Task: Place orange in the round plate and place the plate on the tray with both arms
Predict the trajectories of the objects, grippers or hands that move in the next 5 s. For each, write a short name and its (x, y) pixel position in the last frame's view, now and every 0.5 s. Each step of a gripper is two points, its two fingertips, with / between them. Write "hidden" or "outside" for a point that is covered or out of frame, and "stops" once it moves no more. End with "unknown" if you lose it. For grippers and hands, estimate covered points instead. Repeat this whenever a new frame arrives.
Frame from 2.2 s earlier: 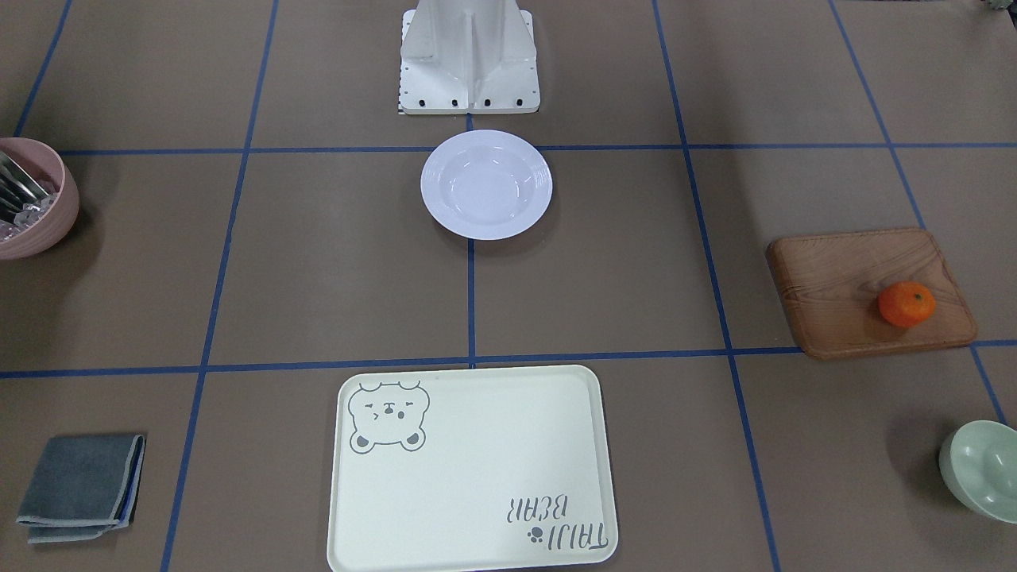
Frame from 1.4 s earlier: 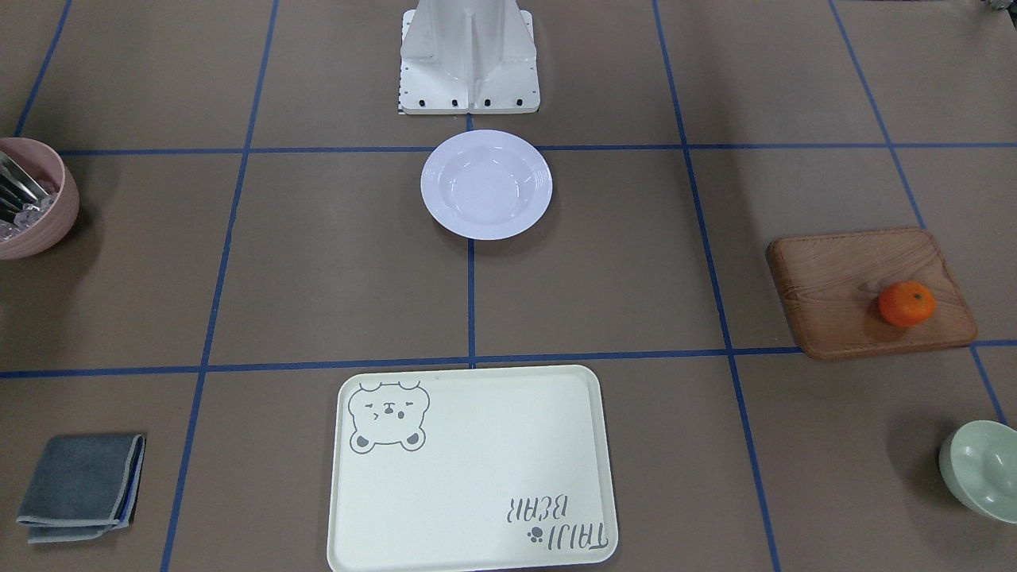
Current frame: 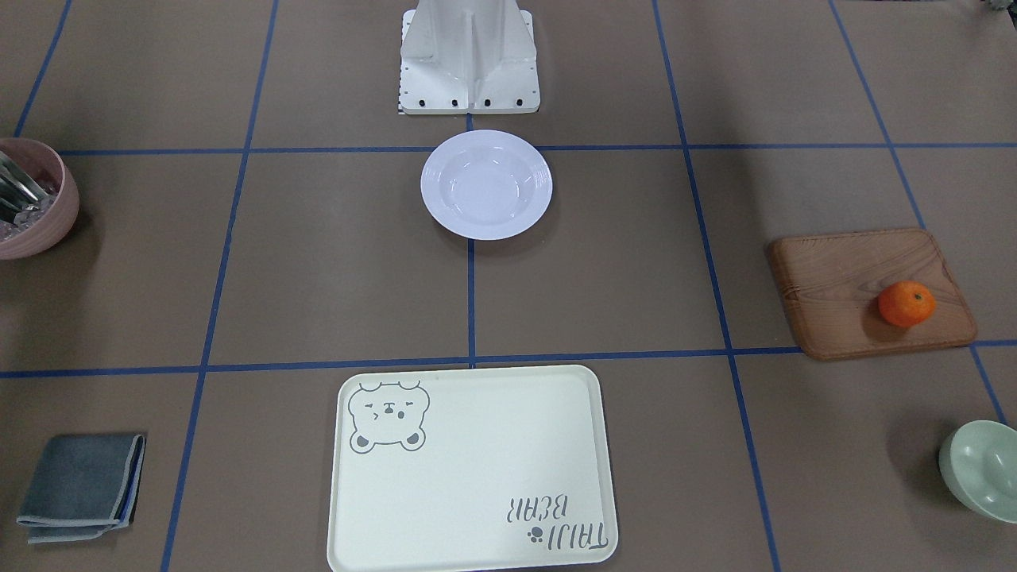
orange: (906, 304) (906, 304) (906, 304) (905, 303) (897, 300) (889, 298) (846, 285) (694, 240) (584, 208) (513, 186) (477, 176)
robot's left gripper: outside outside/(969, 249) (975, 296)/(916, 285) (954, 308)/(896, 297) (937, 310)/(881, 299) (920, 311)/(877, 302) (885, 296)/(841, 287) (737, 249)/(691, 248) (571, 192)/(528, 197) (503, 173)/(464, 179) (493, 180)/(456, 185)
robot's right gripper: outside (77, 251)/(7, 264) (118, 247)/(50, 259) (119, 247)/(51, 259) (120, 249)/(52, 261) (120, 252)/(51, 263) (126, 251)/(58, 262) (169, 248)/(109, 257) (217, 245)/(163, 251) (234, 241)/(181, 247) (240, 239)/(187, 246)

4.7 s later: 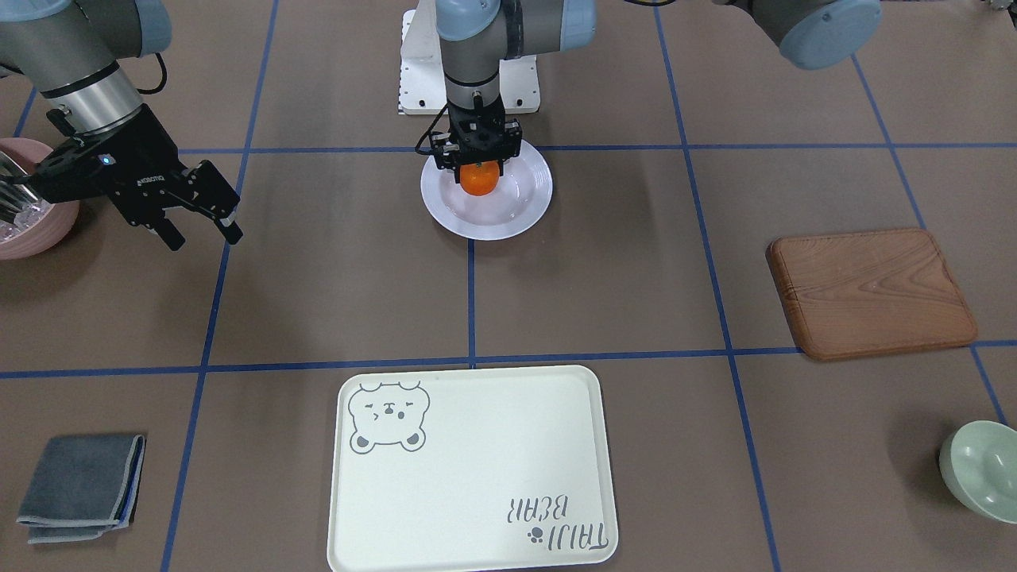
orange: (478, 175) (475, 176) (472, 178) (472, 178) (472, 178) (472, 178) (472, 178) (472, 178) (472, 178) (474, 183) (481, 197)
robot's left gripper: (495, 178)/(458, 183) (497, 178)/(449, 183) (530, 181)/(475, 183) (695, 230)/(632, 227) (916, 248)/(845, 245) outside outside stops
robot's right gripper: (237, 240)/(184, 246) (243, 239)/(190, 246) (275, 229)/(226, 235) (344, 190)/(303, 195) (387, 154)/(356, 157) (416, 139)/(391, 140) (435, 135)/(409, 136) (446, 145)/(423, 145) (440, 163)/(416, 161) (440, 175)/(422, 173) (445, 183)/(436, 182)

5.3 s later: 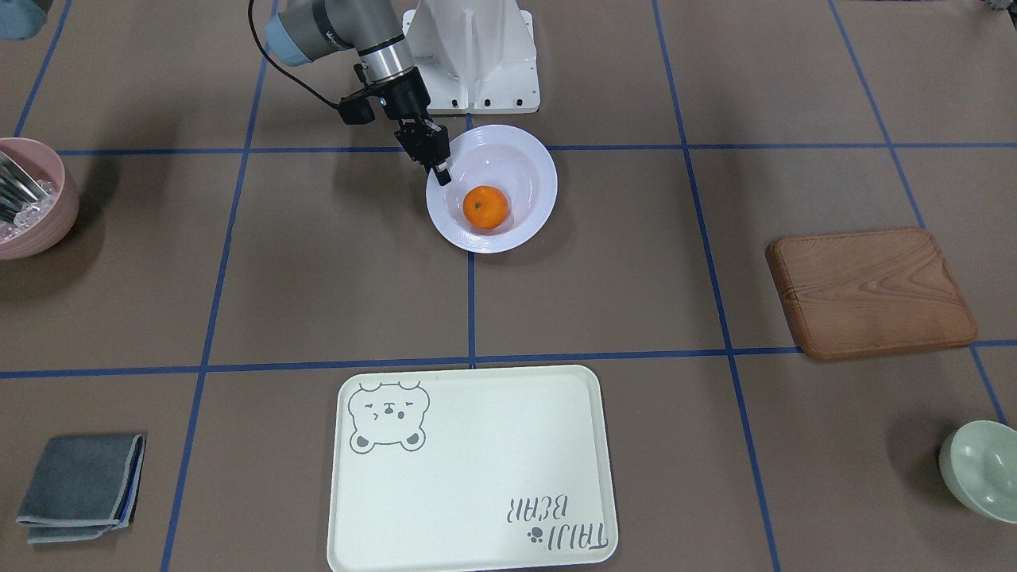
orange: (485, 207) (496, 212) (500, 250) (503, 294) (505, 337) (493, 404) (479, 472) (474, 491) (473, 487) stops
white round plate: (491, 188) (497, 190) (499, 226) (501, 268) (504, 310) (494, 379) (483, 448) (481, 469) stops
robot's right gripper: (445, 183)/(438, 182) (444, 180)/(441, 180) (444, 181)/(443, 181) (439, 206)/(438, 207) (446, 315)/(445, 315) (427, 417)/(426, 416) (428, 429)/(427, 426) (459, 384)/(427, 370) (412, 368)/(356, 357) (240, 342)/(162, 342) outside

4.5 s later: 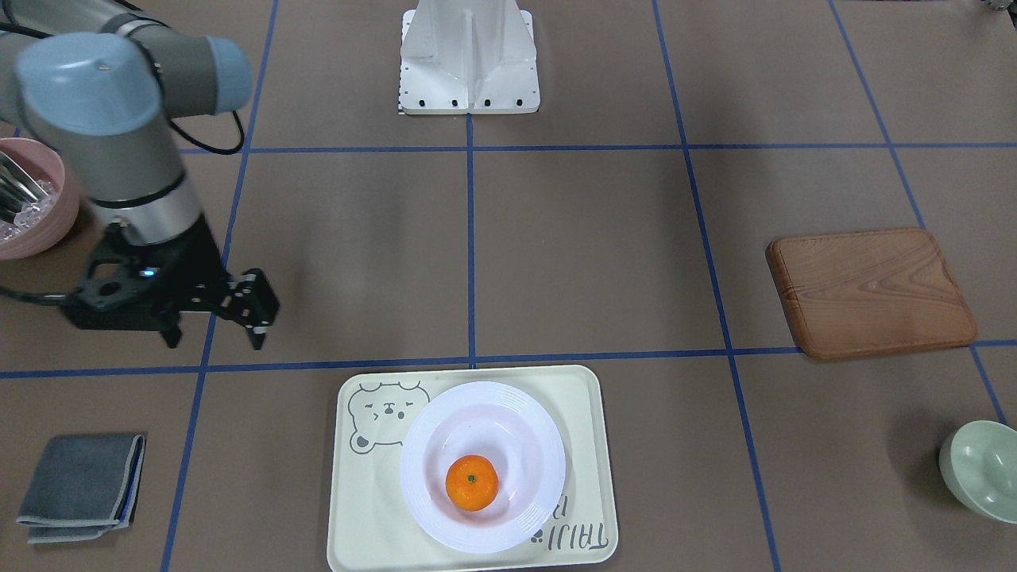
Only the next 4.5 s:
robot's right gripper: (261, 342)/(185, 341) outside outside outside outside stops

